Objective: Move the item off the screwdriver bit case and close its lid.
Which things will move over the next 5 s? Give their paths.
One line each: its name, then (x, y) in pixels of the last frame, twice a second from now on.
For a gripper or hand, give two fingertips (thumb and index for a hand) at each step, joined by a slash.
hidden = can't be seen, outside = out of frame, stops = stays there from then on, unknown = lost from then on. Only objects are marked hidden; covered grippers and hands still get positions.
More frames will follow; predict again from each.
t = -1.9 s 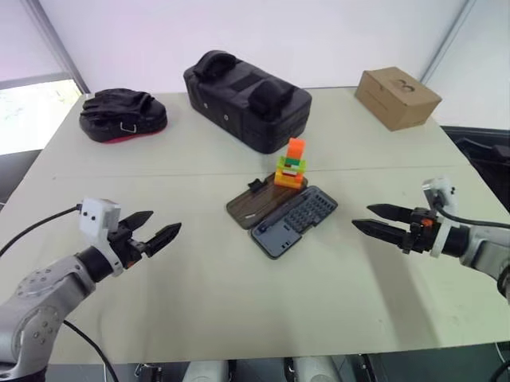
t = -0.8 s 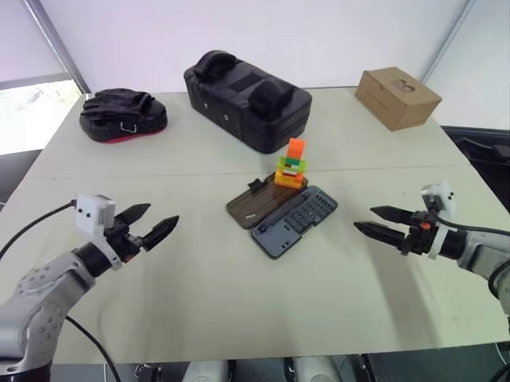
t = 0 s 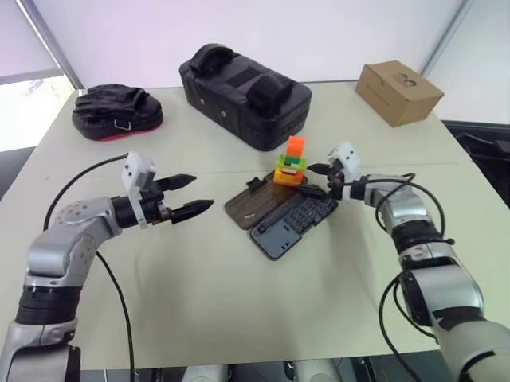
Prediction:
colorful toy block tower: (292, 162) (287, 162) (283, 160) (339, 111) (395, 143) (414, 151) (405, 162) (389, 159) stops
screwdriver bit case: (281, 214) (277, 213) (273, 213) (277, 208) (273, 208) (273, 208) (276, 208) (278, 208) (280, 208) (280, 208) (273, 218)
left gripper: (197, 177)/(214, 201) (193, 185)/(213, 208) (191, 185)/(212, 207) (204, 186)/(224, 213) (229, 192)/(245, 221) (226, 195)/(243, 223) (217, 193)/(235, 217) (206, 183)/(226, 205) (219, 172)/(236, 193) (233, 180)/(245, 200) (236, 193)/(242, 202)
right gripper: (305, 167)/(290, 186) (295, 165)/(280, 184) (289, 169)/(281, 181) (339, 126)/(329, 135) (394, 158)/(384, 166) (400, 159)/(387, 173) (391, 182)/(371, 192) (379, 166)/(352, 177) (338, 174)/(323, 200) (323, 184)/(308, 217) (322, 199)/(308, 234)

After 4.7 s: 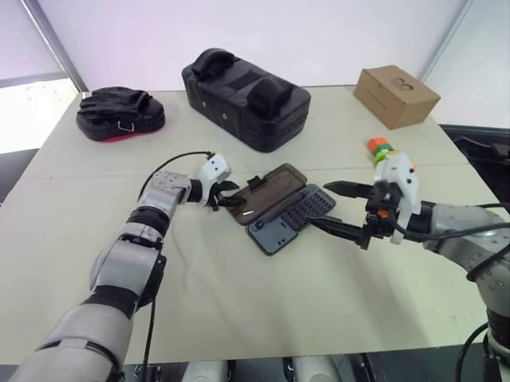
screwdriver bit case: (280, 208) (268, 224) (257, 240) (258, 253) (259, 259) (259, 259) (259, 259) (259, 259) (259, 259) (258, 258) (258, 255)
left gripper: (240, 188)/(247, 201) (234, 196)/(238, 203) (228, 205)/(229, 206) (232, 214)/(233, 216) (232, 212)/(235, 218) (226, 172)/(237, 201) (218, 241)/(227, 263) (231, 276)/(232, 279) (237, 285)/(237, 287) stops
right gripper: (323, 186)/(305, 219) (321, 207)/(309, 244) (319, 228)/(313, 269) (316, 231)/(312, 273) (317, 230)/(313, 271) (320, 228)/(315, 267) (320, 188)/(308, 219) (305, 192)/(294, 221) (296, 201)/(286, 229) (290, 204)/(284, 225) (287, 204)/(284, 217)

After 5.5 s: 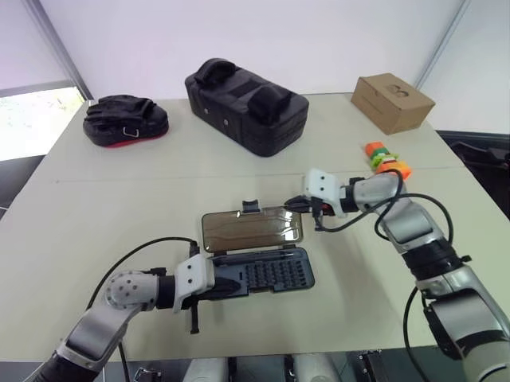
colorful toy block tower: (386, 162) (387, 161) (391, 160) (391, 159) (390, 158) (392, 158) (393, 158) (395, 159) (399, 161) stops
screwdriver bit case: (257, 252) (259, 248) (260, 244) (259, 244) (258, 245) (259, 246) (260, 259) (261, 266) stops
left gripper: (241, 285)/(240, 287) (231, 283)/(230, 286) (211, 218)/(211, 220) (216, 207)/(216, 209) (231, 210)/(231, 212) (231, 207)/(231, 209) (235, 234)/(235, 236) (250, 244)/(250, 246) (269, 227)/(269, 230) (280, 226)/(280, 228) (282, 232)/(281, 235)
right gripper: (284, 205)/(284, 208) (292, 205)/(292, 207) (294, 203)/(294, 205) (293, 202)/(293, 205) (299, 196)/(296, 213) (315, 181)/(309, 209) (327, 166)/(319, 190) (311, 198)/(304, 214) (277, 261)/(275, 268) (261, 289)/(262, 291) (260, 292)/(261, 294)

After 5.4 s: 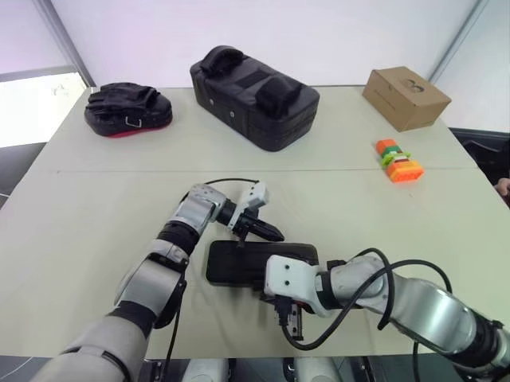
colorful toy block tower: (399, 162) (395, 160) (390, 159) (388, 159) (387, 161) (389, 162) (395, 168) (402, 171) (399, 169) stops
left gripper: (284, 237)/(283, 240) (277, 241)/(276, 244) (273, 243)/(272, 245) (271, 243)/(270, 245) (272, 241)/(271, 244) (261, 237)/(259, 240) (266, 236)/(264, 238) (281, 234)/(279, 237) (277, 236)/(276, 238) stops
right gripper: (259, 294)/(260, 296) (260, 291)/(260, 294) (257, 290)/(258, 292) (254, 288)/(255, 291) (255, 286)/(255, 288) (258, 282)/(258, 284) (264, 280)/(265, 282) (259, 274)/(260, 277) (254, 277)/(254, 280) stops
human hand: (495, 187)/(501, 195) (486, 181)/(491, 188) (484, 181)/(489, 189) (486, 188)/(493, 199) (486, 191)/(494, 204) (484, 187)/(490, 196) (492, 199)/(500, 210) stops

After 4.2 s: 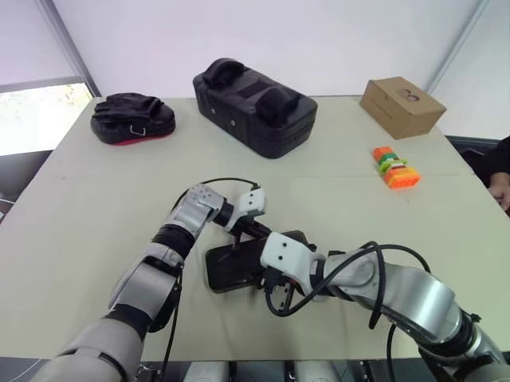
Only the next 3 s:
colorful toy block tower: (397, 168) (396, 168) (396, 167) (393, 167) (383, 164) (389, 166) (402, 170)
screwdriver bit case: (259, 261) (259, 261) (258, 262) (256, 262) (249, 263) (252, 262) (261, 262)
left gripper: (276, 236)/(274, 239) (275, 237)/(274, 239) (275, 238)/(273, 240) (272, 238)/(271, 241) (264, 238)/(262, 241) (267, 237)/(265, 239) (278, 234)/(277, 236)
right gripper: (251, 278)/(252, 280) (251, 278)/(252, 280) (252, 278)/(252, 281) (252, 280)/(253, 282) (251, 284)/(252, 286) (251, 282)/(252, 285) (269, 286)/(269, 288)
human hand: (495, 198)/(504, 210) (495, 198)/(503, 210) (494, 197)/(502, 209) (491, 195)/(499, 207) (480, 188)/(488, 201) (485, 191)/(493, 201) (499, 196)/(506, 203)

